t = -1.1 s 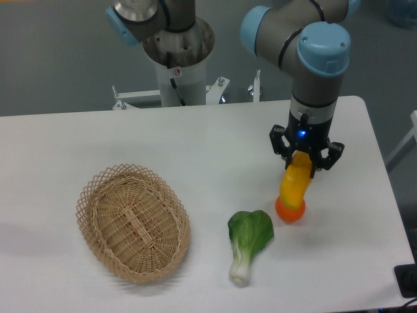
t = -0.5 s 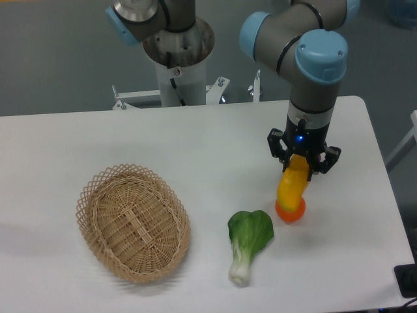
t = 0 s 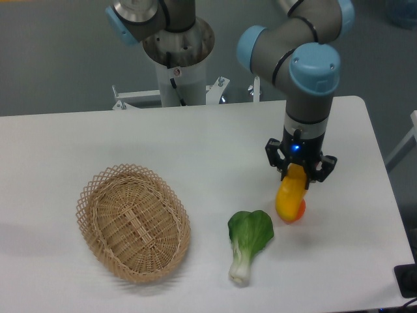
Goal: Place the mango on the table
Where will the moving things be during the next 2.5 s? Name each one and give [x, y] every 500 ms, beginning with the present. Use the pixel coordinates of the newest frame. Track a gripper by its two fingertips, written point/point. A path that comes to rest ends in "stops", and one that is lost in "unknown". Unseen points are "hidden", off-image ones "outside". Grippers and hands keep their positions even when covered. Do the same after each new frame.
yellow mango: [291, 192] [261, 185] [242, 182] [231, 181] stops
gripper: [311, 187]/[290, 180] [278, 181]/[260, 173] [250, 176]/[236, 166] [245, 176]/[230, 165] [253, 180]/[227, 161] [274, 182]/[243, 166]

